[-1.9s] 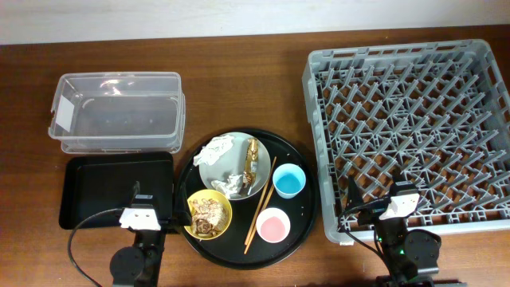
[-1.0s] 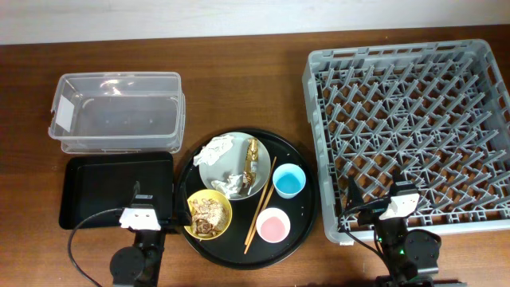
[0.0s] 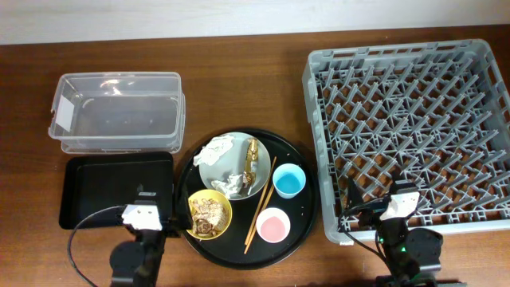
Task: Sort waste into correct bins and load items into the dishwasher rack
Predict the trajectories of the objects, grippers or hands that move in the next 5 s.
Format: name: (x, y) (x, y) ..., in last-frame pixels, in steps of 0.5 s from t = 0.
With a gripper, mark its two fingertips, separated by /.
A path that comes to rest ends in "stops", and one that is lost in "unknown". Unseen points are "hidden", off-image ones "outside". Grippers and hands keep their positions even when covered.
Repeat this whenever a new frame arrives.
crumpled white napkin: (214, 150) (214, 150) hidden hidden hidden (214, 120) (166, 122) (166, 122) hidden (166, 122) (166, 122)
crumpled white napkin: (228, 186) (228, 186) (228, 186) (228, 186) (228, 186) (228, 186) (228, 186) (228, 186) (211, 153) (170, 137) (161, 135)
robot's left gripper: (143, 186)/(185, 188) (155, 171)/(195, 173) (197, 130)/(227, 139) (209, 149)/(227, 155) (217, 158)/(217, 158) (166, 109)/(166, 109) (203, 147)/(220, 151) (217, 185)/(229, 188) (223, 156)/(223, 156) (141, 88)/(148, 87) (217, 124)/(234, 129)

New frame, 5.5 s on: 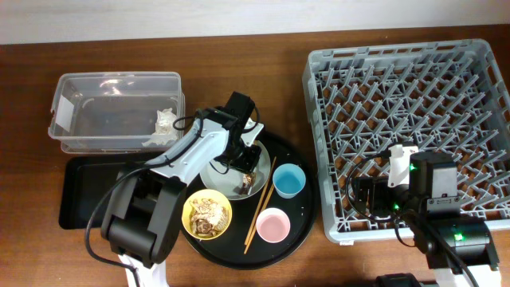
gold wrapper: (250, 166) (205, 146) (160, 126) hidden (142, 112) stops
yellow bowl: (207, 214) (207, 214) (207, 214) (207, 214) (207, 214) (207, 213) (200, 204) (177, 180) (153, 170) (152, 163) (161, 159)
food scraps: (208, 216) (208, 216) (208, 216) (208, 216) (208, 216) (207, 215) (201, 206) (176, 183) (145, 178) (146, 182) (147, 184)
grey plate: (234, 166) (234, 166) (234, 166) (234, 166) (234, 166) (236, 165) (242, 163) (249, 163) stops
robot's left gripper: (245, 166)/(254, 169) (247, 167)/(247, 167) (133, 101)/(133, 101) (141, 113)/(163, 110) (216, 207)/(236, 213) (227, 219)/(238, 224) (227, 216)/(227, 216) (196, 177)/(196, 177) (155, 159)/(155, 159) (141, 147)/(141, 147) (142, 147)/(142, 147)

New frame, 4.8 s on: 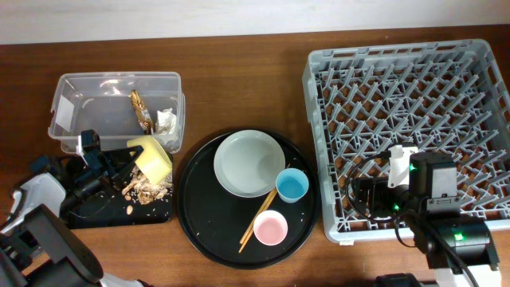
yellow bowl: (151, 159) (176, 160) (221, 161) (250, 159) stops
blue cup: (292, 185) (292, 185) (292, 185) (292, 185) (282, 162) (269, 128) (287, 135) (295, 141) (298, 140) (315, 140) (359, 145)
robot's left gripper: (142, 147)/(142, 147) (170, 150)/(170, 150) (256, 158)/(256, 158) (250, 160)/(263, 167) (280, 183)/(290, 191) (260, 127)/(260, 127) (280, 133)/(280, 133) (291, 143)/(291, 143) (293, 141)/(293, 141) (269, 141)/(280, 141) (157, 145)/(176, 141)
robot's right gripper: (353, 183)/(395, 180) (353, 183)/(395, 180) (353, 183)/(395, 180) (353, 183)/(395, 180) (353, 184)/(395, 181) (340, 169)/(378, 163) (300, 157)/(307, 134) (303, 161)/(302, 136) (303, 159)/(302, 138) (302, 148)/(307, 137) (368, 158)/(393, 156)

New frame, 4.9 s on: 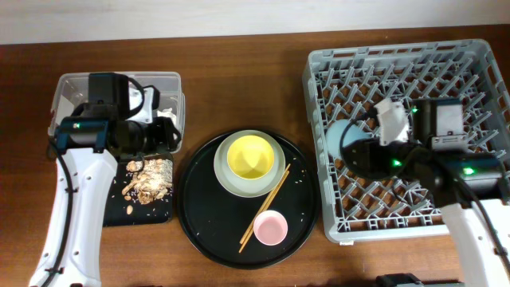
blue cup: (347, 140) (392, 160) (391, 166) (390, 166) (390, 166) (390, 166) hidden hidden hidden (390, 166) (390, 166)
pink cup: (270, 228) (270, 228) (270, 228) (270, 227) (265, 213) (265, 141) (268, 155) (262, 151) (273, 147) (363, 149) (379, 135)
robot's left gripper: (163, 142)/(181, 138) (155, 145)/(175, 141) (180, 151)/(202, 149) (238, 213)/(260, 222) (254, 218)/(254, 218) (256, 141)/(256, 141) (263, 153)/(263, 153) (255, 149)/(255, 149) (249, 143)/(254, 144) (172, 159)/(196, 158) (168, 161)/(193, 160)
robot's right gripper: (345, 153)/(366, 149) (390, 161)/(413, 166) (372, 154)/(411, 164) (361, 154)/(398, 160) (362, 155)/(399, 161) (289, 156)/(306, 141) (263, 173)/(266, 150) (262, 169)/(266, 150) (267, 162)/(277, 148) (365, 162)/(387, 161) (382, 118)/(404, 121)

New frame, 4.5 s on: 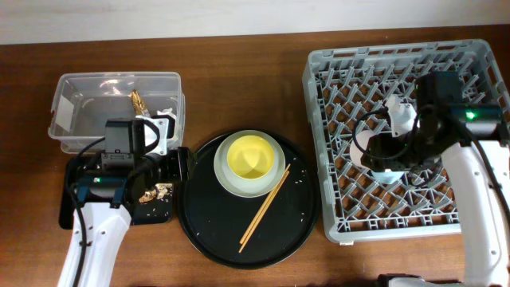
yellow bowl: (250, 157) (250, 157) (250, 157) (250, 157) (250, 157) (246, 159) (227, 171) stops
grey plate: (249, 163) (249, 163) (249, 163) (249, 163) (249, 163) (246, 166) (228, 177) stops
pink cup: (369, 149) (380, 134) (386, 124) hidden hidden (379, 127) stops
wooden chopstick: (264, 211) (264, 211) (264, 211) (264, 211) (264, 211) (265, 210) (271, 203) (272, 202) (272, 202) (276, 201) (283, 200)
robot's left gripper: (171, 159)/(195, 158) (168, 161)/(193, 160) (168, 161)/(193, 160) (160, 171)/(187, 168) (141, 174)/(171, 165) (141, 175)/(171, 166) (141, 175)/(171, 166) stops
robot's right gripper: (365, 161)/(388, 160) (385, 117)/(407, 121) (371, 124)/(409, 131) (328, 135)/(365, 136) (253, 213)/(287, 208) (256, 219)/(290, 215) (267, 218)/(302, 218) (269, 205)/(305, 199) (268, 197)/(304, 192) (269, 203)/(305, 197) (277, 202)/(306, 199)

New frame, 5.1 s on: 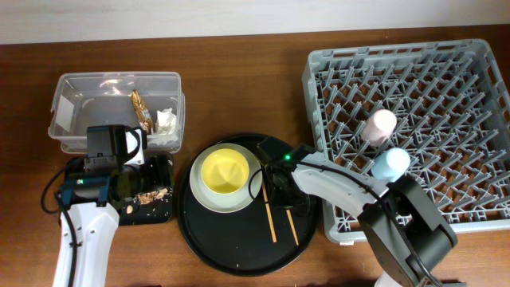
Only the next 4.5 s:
yellow bowl: (225, 171) (226, 170) (226, 169) (226, 169) (227, 169) (228, 167) (229, 165) (229, 165) (232, 168) (257, 131)
wooden chopstick: (265, 197) (265, 197) (265, 197) (265, 197) (270, 196) (301, 178) (338, 155) (337, 163) stops
wooden chopstick: (285, 200) (316, 182) (339, 168) hidden hidden hidden (335, 173) stops
robot's left gripper: (142, 179)/(172, 170) (142, 179)/(172, 170) (142, 179)/(172, 170) (142, 179)/(172, 170) (142, 179)/(172, 170) (142, 179)/(172, 170) (142, 179)/(172, 170) (138, 181)/(169, 172) (131, 185)/(163, 176) (131, 185)/(163, 175)
robot's right gripper: (284, 206)/(295, 204) (293, 187)/(293, 187) (333, 175)/(343, 174) (292, 170)/(328, 165) (259, 215)/(287, 206) (285, 211)/(286, 211) (339, 172)/(340, 172) (296, 140)/(325, 133) (248, 177)/(261, 174) (271, 156)/(271, 156)

